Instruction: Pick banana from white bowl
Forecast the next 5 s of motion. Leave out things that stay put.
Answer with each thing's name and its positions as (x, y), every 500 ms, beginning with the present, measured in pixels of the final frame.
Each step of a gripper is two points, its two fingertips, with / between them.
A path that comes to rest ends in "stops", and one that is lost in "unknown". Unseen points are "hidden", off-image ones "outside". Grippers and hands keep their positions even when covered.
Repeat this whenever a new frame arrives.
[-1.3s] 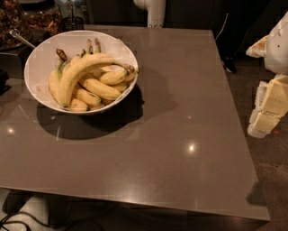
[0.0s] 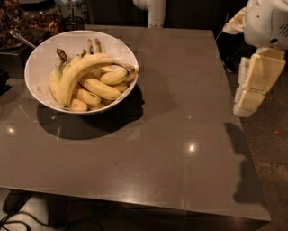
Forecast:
white robot gripper with tan fingers: (242, 114)/(224, 31) (228, 109)/(208, 29) (204, 98)/(185, 19) (168, 81)/(153, 5) (129, 67)/(120, 1) (121, 66)/(113, 2) (111, 66)/(104, 10) (101, 67)/(95, 20) (94, 71)/(88, 32) (92, 74)/(88, 38) (91, 75)/(88, 44)

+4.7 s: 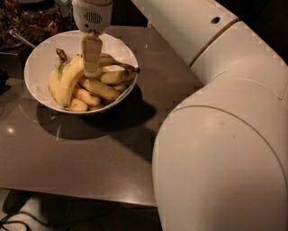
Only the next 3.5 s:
long curved yellow banana: (84, 69) (84, 69) (84, 70) (84, 70) (84, 69) (89, 57) (90, 52) (98, 70)
white robot gripper with tan fingers: (91, 75)/(87, 40) (92, 76)/(89, 46) (93, 76)/(90, 53) (93, 75)/(91, 57) (92, 72)/(92, 57) (96, 64)/(96, 46) (100, 60)/(99, 40) (111, 78)/(107, 55)

